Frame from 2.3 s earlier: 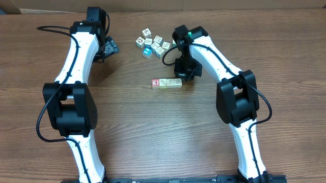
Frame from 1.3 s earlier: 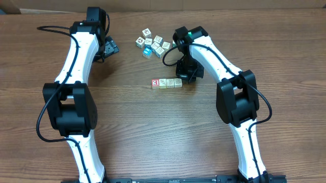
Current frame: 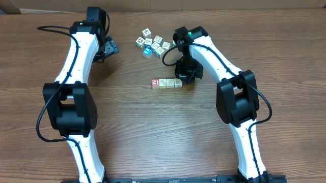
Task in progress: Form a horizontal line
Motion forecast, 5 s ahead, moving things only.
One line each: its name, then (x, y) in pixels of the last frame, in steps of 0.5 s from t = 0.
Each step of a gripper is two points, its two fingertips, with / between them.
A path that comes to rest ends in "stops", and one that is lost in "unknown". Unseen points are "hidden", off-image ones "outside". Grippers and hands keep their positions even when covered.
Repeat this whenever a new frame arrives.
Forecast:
robot's right gripper: (186, 84)/(187, 84) (186, 84)/(187, 84) (185, 84)/(186, 84) (187, 83)/(188, 83) (196, 79)/(198, 79) (204, 60)/(225, 66) (202, 43)/(222, 51) stops

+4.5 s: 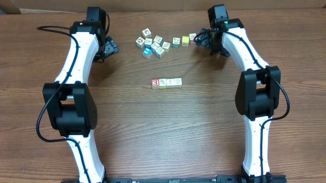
robot's left gripper: (90, 64)/(110, 53) (90, 64)/(110, 53) (114, 61)/(136, 53) (115, 42)/(142, 32) (96, 41)/(127, 29) (96, 74)/(123, 63) (103, 96)/(126, 86) (96, 104)/(119, 93) (92, 106)/(114, 96) (94, 113)/(115, 105) (94, 111)/(116, 106)

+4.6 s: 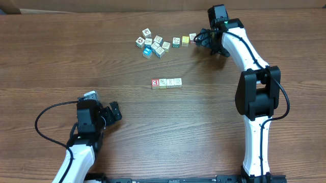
robot's left gripper: (94, 112)/(116, 105) (94, 113)/(116, 107) (91, 120)/(114, 113) (87, 116)/(111, 111) (86, 110)/(113, 108) (83, 108)/(111, 107) stops

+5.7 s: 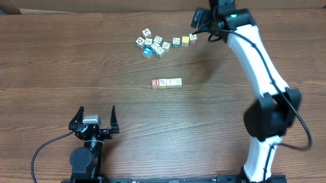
robot's right gripper: (197, 21)/(220, 29) outside/(236, 9) outside/(279, 1) (259, 48)/(293, 61) (271, 95)/(306, 107) (243, 105)/(271, 113) (230, 112)/(255, 120) (224, 124)/(247, 130) (224, 109)/(248, 112) (220, 107)/(244, 106) (225, 106)/(250, 106)

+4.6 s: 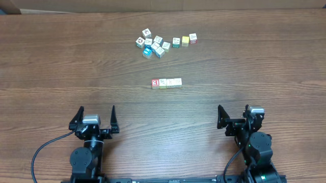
robot's right gripper: (221, 107)/(245, 106) (226, 105)/(251, 105) (230, 102)/(255, 102) (232, 101)/(258, 101) stops

